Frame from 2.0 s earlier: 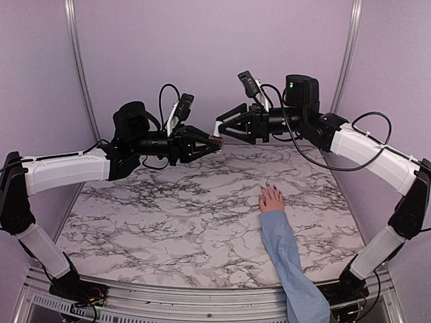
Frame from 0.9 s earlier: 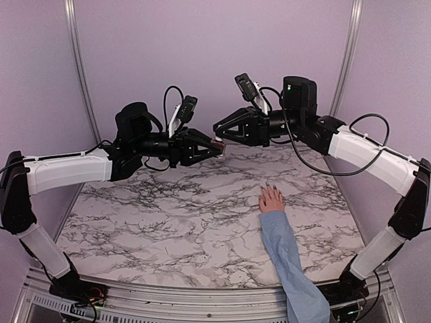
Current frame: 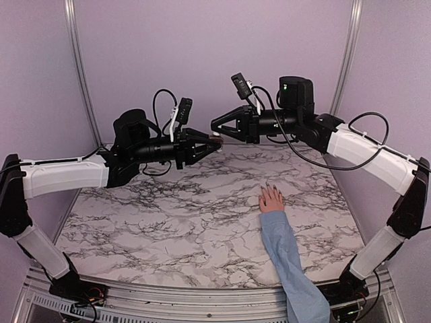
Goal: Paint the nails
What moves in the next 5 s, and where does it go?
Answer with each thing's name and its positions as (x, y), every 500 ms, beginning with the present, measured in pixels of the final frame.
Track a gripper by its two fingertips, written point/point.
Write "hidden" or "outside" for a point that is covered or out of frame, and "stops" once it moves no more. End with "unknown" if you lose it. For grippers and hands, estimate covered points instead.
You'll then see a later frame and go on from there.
red nail polish bottle: (216, 143) (211, 138) (214, 137) (216, 141) (217, 142) (220, 142) (224, 146) (227, 150) (227, 146) (227, 140) (226, 137)
white nail polish brush cap: (217, 129) (212, 125) (216, 125) hidden hidden (222, 130) (225, 131) (229, 135) (229, 132) (229, 126) (227, 124)
robot's left gripper: (217, 141)/(219, 144) (211, 135)/(214, 138) (215, 136)/(219, 138) (218, 139)/(223, 141) (222, 138)/(227, 141) (222, 141)/(225, 144) (227, 145)/(226, 148) (230, 150)/(228, 152) (231, 146)/(229, 149) (231, 138)/(230, 140) (228, 135)/(231, 137)
robot's right gripper: (212, 128)/(212, 126) (205, 123)/(207, 122) (211, 123)/(214, 123) (215, 126)/(219, 126) (209, 127)/(219, 126) (217, 120)/(232, 115) (224, 129)/(223, 119) (220, 137)/(217, 129) (219, 133)/(219, 131) (219, 125)/(219, 123) (218, 123)/(220, 122)

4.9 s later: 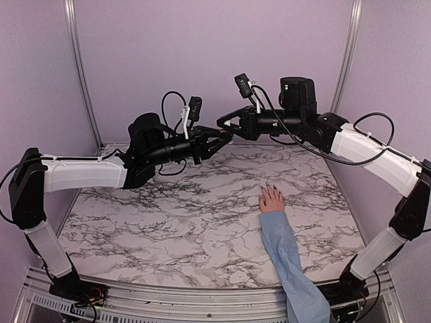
red nail polish bottle: (226, 137) (224, 138) (224, 141) (224, 144) (224, 147) (225, 147) (225, 148) (226, 149) (225, 150) (225, 148) (223, 146)
white nail polish brush cap: (228, 124) (226, 126) (226, 128) (226, 130) stops
robot's left gripper: (229, 135)/(230, 137) (224, 136)/(229, 138) (223, 137)/(228, 139) (217, 134)/(221, 136) (227, 147)/(226, 150) (229, 150)/(228, 152) (230, 156)/(228, 159) (230, 149)/(227, 152) (229, 148)/(226, 151) (229, 147)/(228, 150) (225, 140)/(227, 143)
robot's right gripper: (218, 123)/(219, 122) (217, 125)/(220, 124) (217, 126)/(220, 125) (221, 122)/(231, 116) (228, 133)/(227, 123) (234, 127)/(229, 117) (233, 135)/(226, 123) (228, 135)/(223, 127) (225, 132)/(223, 130) (224, 134)/(223, 132) (222, 127)/(223, 126)

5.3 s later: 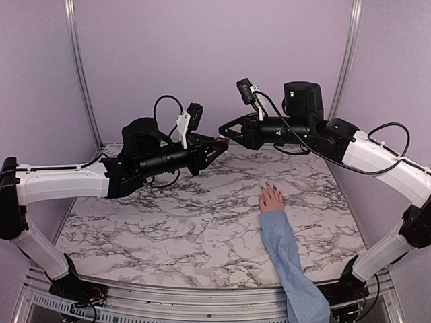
red nail polish bottle: (222, 144) (224, 149) (226, 148) (232, 153) (238, 157) (243, 157) (243, 151) (238, 141) (238, 142) (240, 143) (239, 148)
white nail polish brush cap: (222, 131) (226, 138) (229, 137) (235, 139) (241, 141) (245, 140) (244, 135) (239, 127) (241, 128) (243, 130) (242, 135)
robot's left gripper: (222, 142)/(225, 145) (223, 148)/(228, 150) (226, 146)/(230, 149) (236, 151)/(237, 155) (243, 156)/(242, 160) (247, 158)/(245, 162) (246, 149)/(247, 153) (239, 139)/(242, 142) (236, 142)/(241, 145) (239, 142)/(245, 144) (237, 146)/(243, 149)
robot's right gripper: (221, 130)/(223, 129) (224, 137)/(226, 136) (224, 134)/(234, 132) (242, 118)/(248, 110) (246, 141)/(238, 129) (241, 141)/(238, 138) (238, 132)/(237, 129) (232, 123)/(233, 122) (232, 127)/(235, 126) (236, 127)/(239, 126) (234, 122)/(244, 120)

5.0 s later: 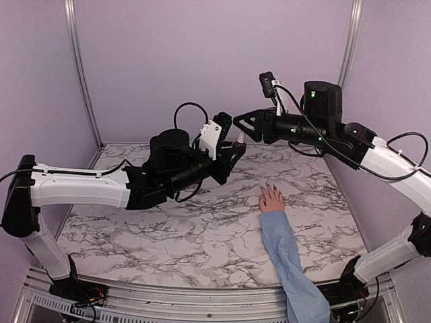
red nail polish bottle: (239, 148) (242, 157) (243, 160) (242, 156) (239, 153) (235, 153) (231, 153) (232, 152) (235, 154) (237, 153) (235, 149)
white nail polish brush cap: (242, 135) (245, 142) (246, 145) (245, 140) (241, 138) (238, 139) (235, 140) (235, 140) (237, 140) (238, 139) (236, 135)
robot's left gripper: (238, 146)/(243, 149) (242, 149)/(245, 154) (247, 159)/(247, 164) (246, 154)/(246, 158) (238, 145)/(240, 149) (231, 148)/(236, 151) (231, 150)/(236, 153) (233, 149)/(238, 152) (236, 152)/(238, 156) (241, 153)/(241, 156) (239, 149)/(240, 152)
robot's right gripper: (235, 120)/(245, 118) (239, 126)/(240, 119) (239, 139)/(234, 131) (233, 141)/(232, 138) (225, 132)/(226, 130) (223, 136)/(225, 135) (225, 138)/(229, 138) (225, 134)/(234, 134) (230, 132)/(231, 126) (235, 136)/(231, 133) (233, 134)/(232, 132)

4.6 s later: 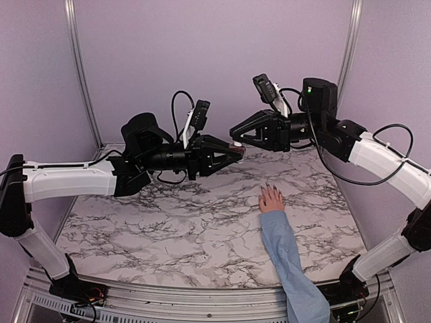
red nail polish bottle: (237, 153) (235, 148) (228, 143) (224, 137) (223, 137) (223, 146) (224, 146) (227, 148) (228, 147) (226, 143) (224, 141)
white nail polish brush cap: (238, 138) (235, 133) (230, 130) (227, 125) (230, 123) (227, 134) (225, 133) (227, 133) (229, 133) (227, 129) (226, 128)
robot's left gripper: (240, 152)/(240, 156) (238, 147)/(239, 150) (229, 140)/(232, 143) (223, 134)/(229, 136) (223, 136)/(229, 138) (223, 147)/(228, 150) (223, 141)/(226, 145) (231, 148)/(233, 151) (230, 145)/(232, 148) (226, 141)/(230, 144) (223, 137)/(229, 140)
robot's right gripper: (234, 135)/(232, 133) (232, 132)/(231, 130) (224, 126)/(225, 125) (219, 120)/(222, 119) (221, 122)/(224, 122) (218, 122)/(228, 122) (226, 124)/(227, 119) (219, 134)/(218, 131) (218, 132)/(218, 130) (215, 128)/(217, 126) (216, 124)/(218, 122)

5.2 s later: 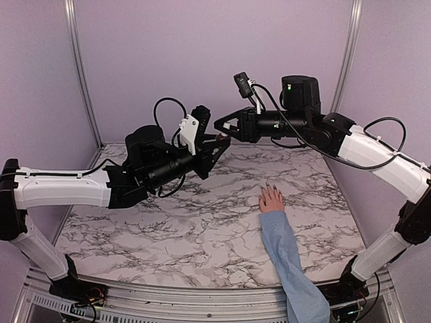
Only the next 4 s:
red nail polish bottle: (223, 141) (226, 147) (226, 149) (225, 141) (220, 139) (205, 154) (199, 174) (197, 179) (195, 184)
white nail polish brush cap: (226, 128) (229, 135) (228, 138) (228, 131) (224, 129) (208, 146) (202, 166) hidden hidden
robot's left gripper: (223, 139)/(228, 142) (227, 146)/(230, 150) (227, 148)/(231, 152) (218, 141)/(229, 150) (169, 127)/(192, 134) (114, 139)/(140, 132) (101, 142)/(126, 134) (99, 143)/(124, 135) (98, 143)/(123, 135)
robot's right gripper: (216, 125)/(220, 123) (221, 133)/(226, 128) (224, 136)/(226, 134) (226, 131)/(227, 130) (219, 127)/(221, 126) (202, 146)/(205, 145) (195, 173)/(198, 172) (193, 180)/(196, 179) (192, 180)/(195, 177)

